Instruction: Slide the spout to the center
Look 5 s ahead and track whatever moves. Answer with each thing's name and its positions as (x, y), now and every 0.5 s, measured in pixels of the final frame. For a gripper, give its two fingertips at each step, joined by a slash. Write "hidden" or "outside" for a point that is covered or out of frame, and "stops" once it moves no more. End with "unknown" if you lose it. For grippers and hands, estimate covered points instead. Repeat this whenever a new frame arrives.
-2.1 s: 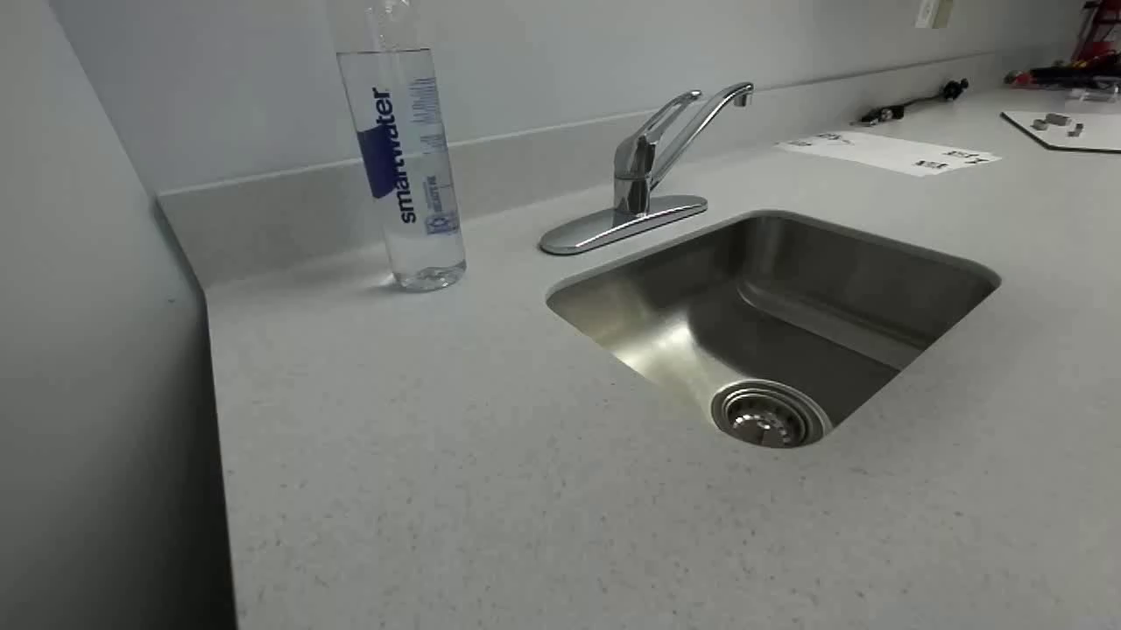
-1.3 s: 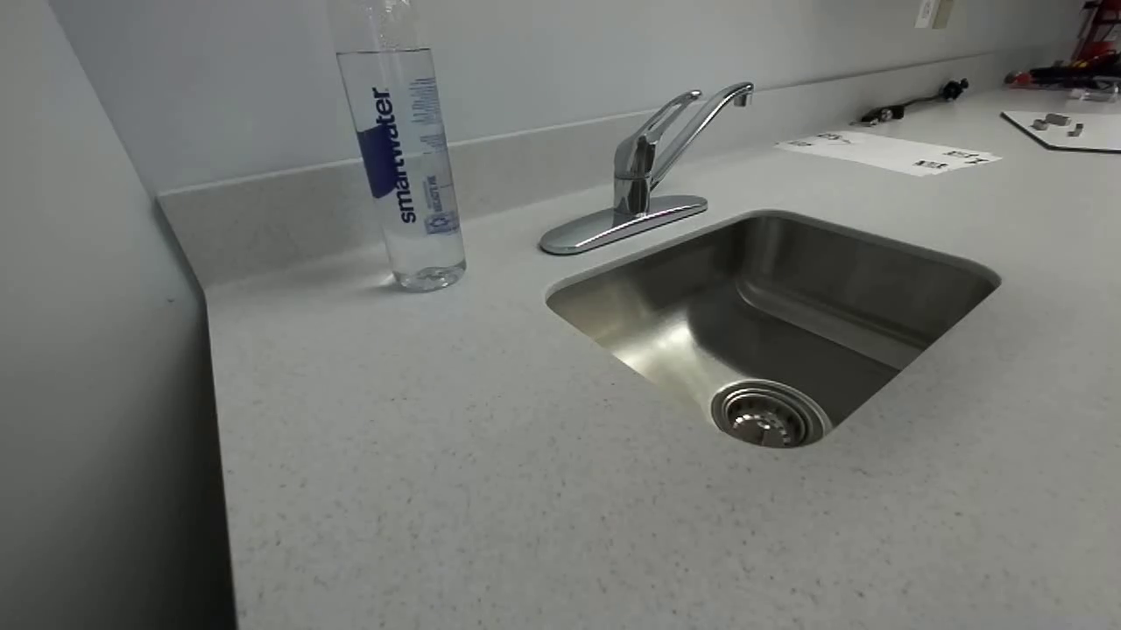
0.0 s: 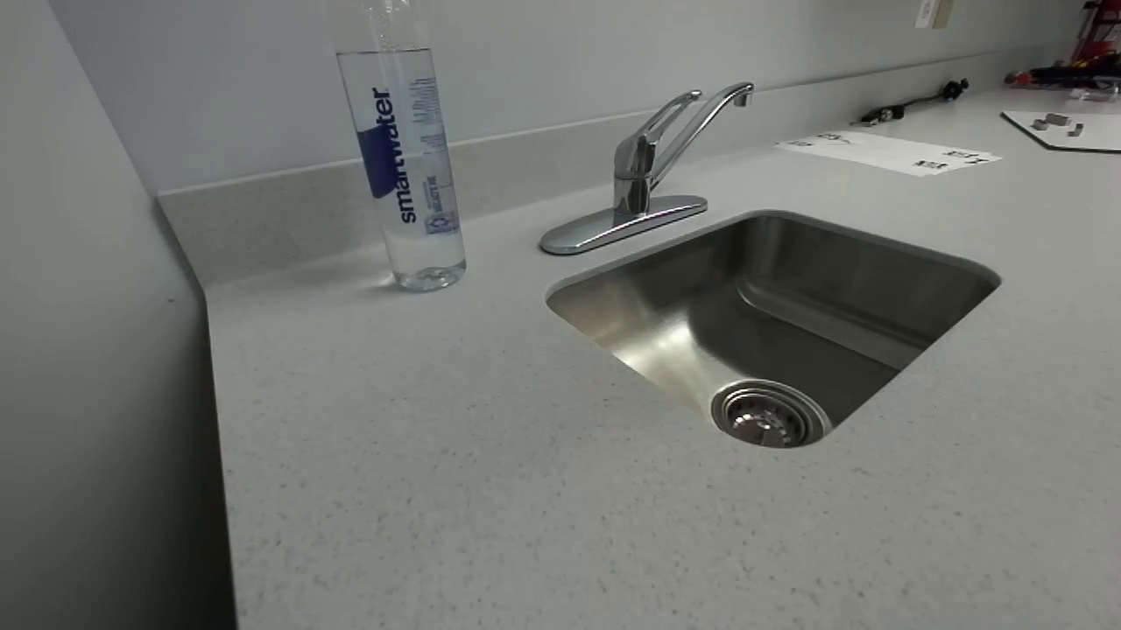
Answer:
gripper: outside outside outside outside outside (780, 47)/(715, 50) (765, 48)/(699, 48) (748, 51)/(682, 48) (707, 66)/(674, 63) (701, 100)/(700, 100) (713, 111)/(713, 111)

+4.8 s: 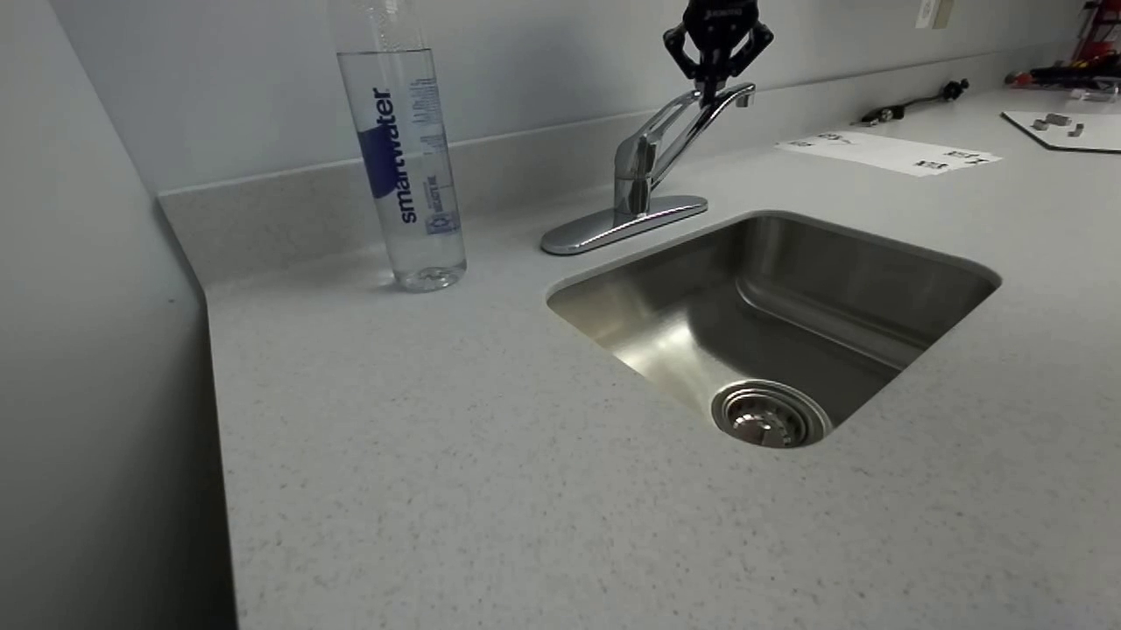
chrome faucet spout: (697, 135) (710, 135) (717, 135) (724, 136) (734, 138) (741, 140) (741, 141) (734, 145) stops
gripper: (707, 110)/(706, 110) (734, 115)/(733, 115) (755, 121)/(755, 121) (763, 124)/(762, 124) (779, 128)/(779, 128) (786, 132)/(786, 132) (782, 138)/(782, 138) (770, 144)/(769, 145) (762, 146)/(762, 147) (763, 145)/(763, 146) (785, 124)/(785, 125)

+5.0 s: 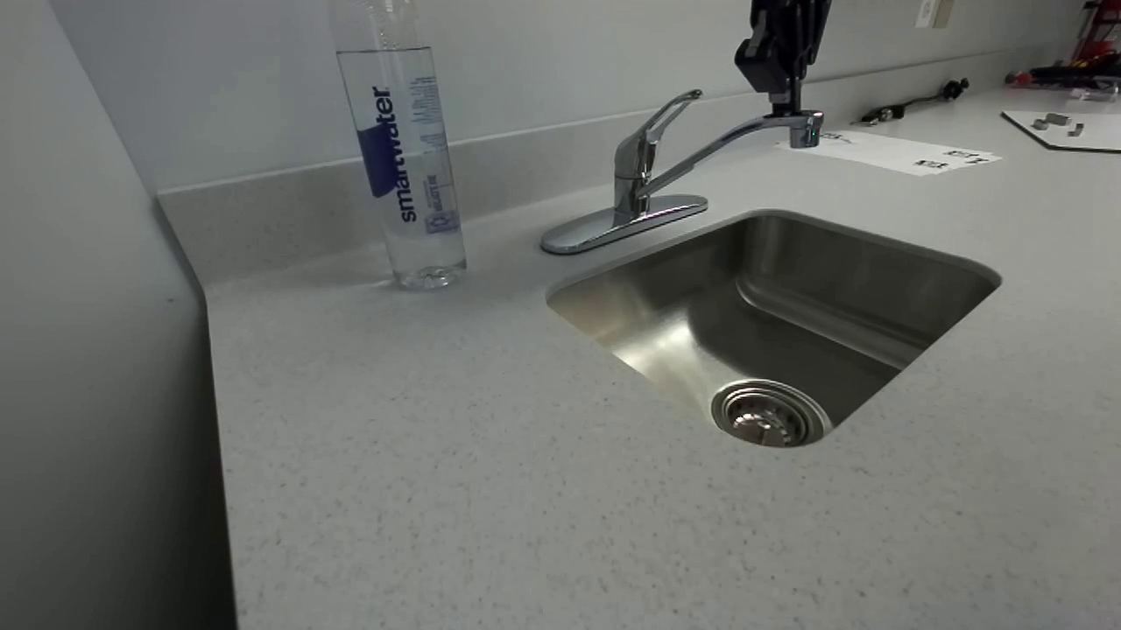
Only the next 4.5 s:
gripper: (785, 124)/(785, 125) (823, 57)/(822, 58) (848, 11)/(848, 11) (873, 12)/(872, 12) (910, 14)/(893, 16) outside outside stops

